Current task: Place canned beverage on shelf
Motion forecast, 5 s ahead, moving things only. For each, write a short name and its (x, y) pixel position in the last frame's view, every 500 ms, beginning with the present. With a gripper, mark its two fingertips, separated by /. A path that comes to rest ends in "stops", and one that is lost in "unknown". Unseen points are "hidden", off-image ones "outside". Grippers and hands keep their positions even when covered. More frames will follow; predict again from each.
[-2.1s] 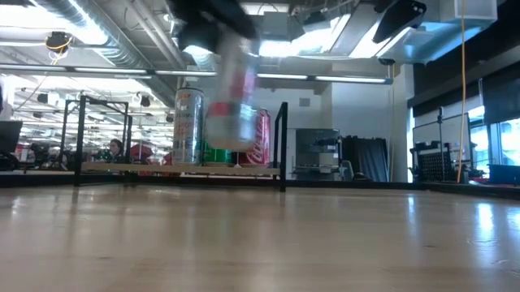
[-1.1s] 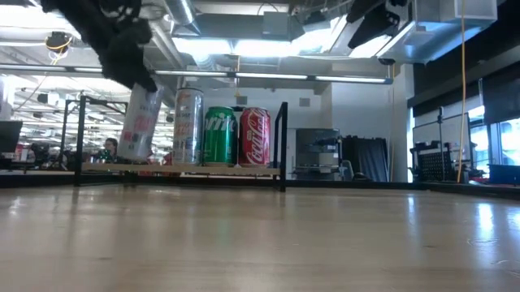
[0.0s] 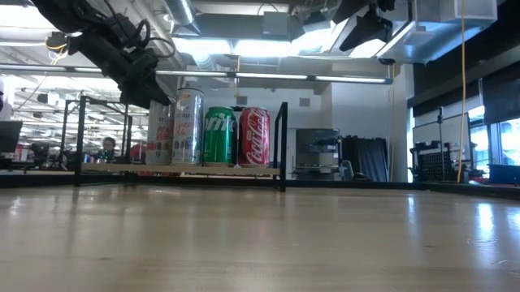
robot's left gripper: (164, 110)/(169, 103) (169, 91)/(175, 81) (172, 57)/(178, 44) (130, 111)/(144, 105) (143, 120)/(156, 117) (145, 117)/(157, 115) (157, 92)/(166, 86) (186, 14)/outside (212, 6)/outside (218, 18)/outside (219, 19)/outside
robot's right gripper: (334, 26)/(341, 50) (334, 26)/(341, 50) (339, 26)/(344, 51) (337, 25)/(342, 50) (337, 25)/(342, 50) (337, 25)/(341, 49) (339, 26)/(341, 49) outside/(381, 17) outside outside outside

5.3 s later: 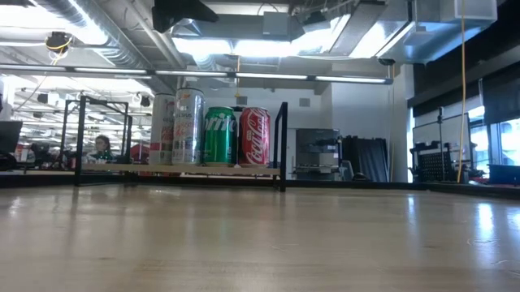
silver Celsius Peach Vibe can: hidden hidden hidden hidden (404, 47) (337, 86) (270, 124) (251, 123) (244, 119) (235, 119) (231, 119)
robot's left gripper: (219, 19)/outside (219, 20)/outside (219, 20)/outside (218, 18)/outside (164, 34)/(164, 13) (140, 56)/(136, 43) (140, 56)/(137, 43) (136, 55)/(127, 42) (135, 55)/(124, 41) (135, 54)/(123, 42) (142, 50)/(130, 37)
robot's right gripper: outside outside outside outside (416, 3)/(408, 25) (287, 61)/(306, 71) (260, 99)/(284, 106) (262, 89)/(259, 100) (265, 95)/(238, 101) (244, 34)/(219, 56) outside

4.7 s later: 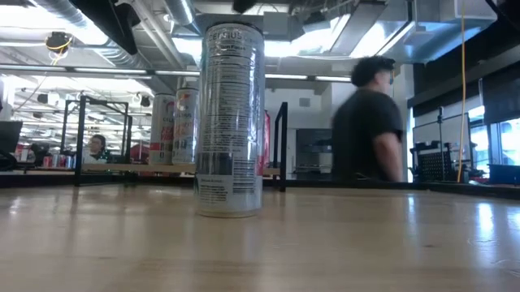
robot's left gripper: (135, 54)/(123, 42) (156, 44)/(144, 32) (190, 80)/(186, 67) (212, 110)/(207, 96) (233, 115)/(228, 98) (220, 108)/(207, 84) (226, 118)/(220, 102) (214, 109)/(198, 85) (212, 109)/(196, 85) (195, 83)/(176, 54) (205, 4)/outside
robot's right gripper: outside/(239, 19) outside outside outside/(239, 42) (208, 36)/(241, 87) (259, 80)/(273, 104) (242, 7)/(255, 77) (251, 99)/(263, 117) (254, 125)/(266, 128) (331, 80)/(320, 89) (472, 41)/(438, 67)

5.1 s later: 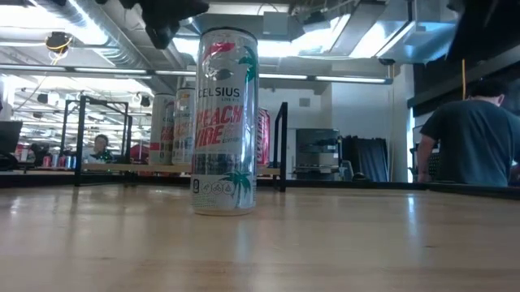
silver Celsius Peach Vibe can: (225, 122) (225, 122) (225, 122) (225, 122) (225, 122) (220, 114) (164, 64) (150, 73) (149, 102) (152, 123) (157, 126)
robot's left gripper: (208, 5)/outside (228, 2)/outside (240, 1)/outside (244, 42)/outside (245, 79)/(235, 38) (234, 89)/(229, 65) (178, 29)/(174, 5) (140, 51)/(145, 43) (150, 89)/(155, 84) (157, 103)/(162, 98) (158, 107)/(163, 103)
robot's right gripper: (492, 36)/(453, 64) outside/(466, 55) (518, 29)/(468, 58) outside/(470, 58) outside/(470, 58) (510, 28)/(462, 56) (491, 28)/(453, 53) (471, 27)/(440, 48) (464, 26)/(437, 47) (459, 33)/(436, 50) (458, 34)/(438, 52)

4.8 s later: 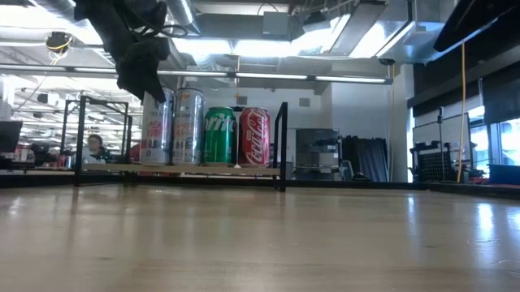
robot's left gripper: (158, 107)/(163, 102) (157, 108)/(163, 103) (158, 108)/(164, 102) (160, 100)/(167, 95) (160, 104)/(167, 100) (160, 102)/(169, 96) (160, 71)/(173, 51) (168, 8)/outside (156, 12)/(155, 10) (163, 7)/(163, 5) (155, 52)/(154, 50)
robot's right gripper: (459, 34)/(437, 51) (458, 34)/(438, 52) (455, 33)/(438, 52) (449, 34)/(434, 53) (449, 34)/(433, 52) (452, 34)/(435, 53) (463, 35)/(452, 63) (376, 7)/(378, 22) (357, 31)/(357, 32) (369, 48)/(370, 50) (388, 52)/(388, 55)

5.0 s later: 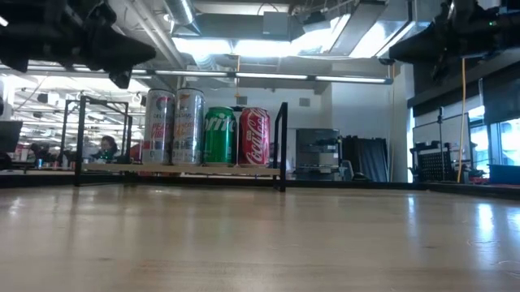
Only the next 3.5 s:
robot's left gripper: (155, 52)/(154, 50) (142, 68)/(142, 67) (142, 86)/(142, 85) stops
robot's right gripper: (388, 52)/(388, 55) (397, 55)/(396, 58) (403, 75)/(402, 78) (405, 81)/(403, 84) stops

